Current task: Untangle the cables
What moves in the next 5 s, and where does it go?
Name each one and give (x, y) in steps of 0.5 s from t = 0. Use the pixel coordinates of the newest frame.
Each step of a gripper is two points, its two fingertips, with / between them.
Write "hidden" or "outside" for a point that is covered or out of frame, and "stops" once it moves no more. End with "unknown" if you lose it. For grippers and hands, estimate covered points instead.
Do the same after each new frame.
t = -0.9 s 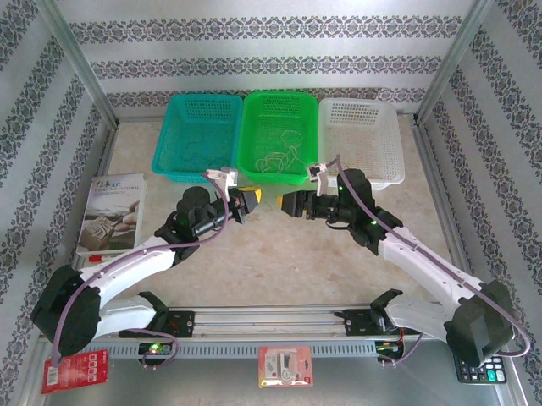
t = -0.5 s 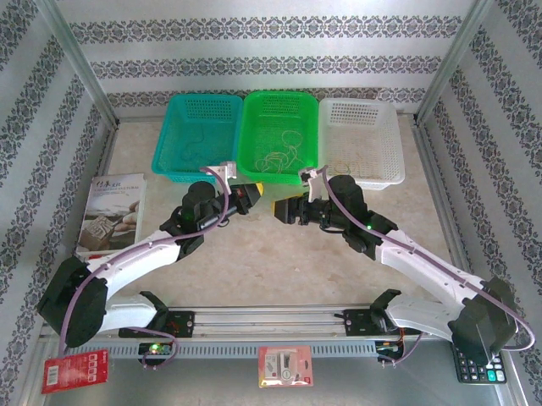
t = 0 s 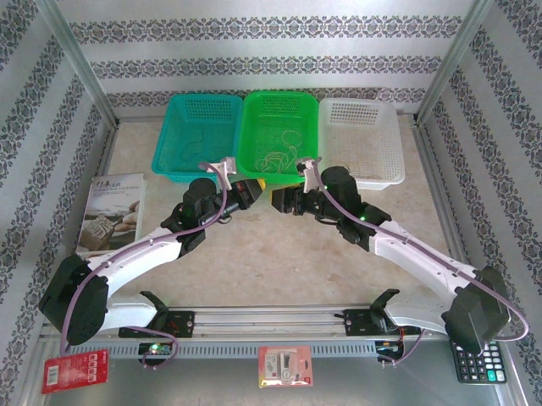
yellow cable: (268, 188) (273, 188) (282, 181) (305, 147) (346, 128) (350, 138) (345, 155) (344, 158) stops
robot's left gripper: (264, 182)/(264, 182) (264, 182)/(264, 182) (265, 181)/(267, 180) (255, 189)/(271, 185) (248, 190)/(267, 187) (239, 190)/(260, 187) (191, 179)/(221, 179) (144, 194)/(178, 189) (145, 201)/(177, 196) (151, 198)/(181, 195) (156, 185)/(185, 184)
robot's right gripper: (270, 194)/(281, 190) (282, 182)/(282, 182) (289, 178)/(289, 178) (317, 146)/(317, 147) (365, 126)/(365, 126) (356, 131)/(374, 143) (352, 145)/(376, 155) (362, 180)/(392, 187) (360, 194)/(391, 199) (351, 189)/(382, 190) (350, 186)/(379, 186)

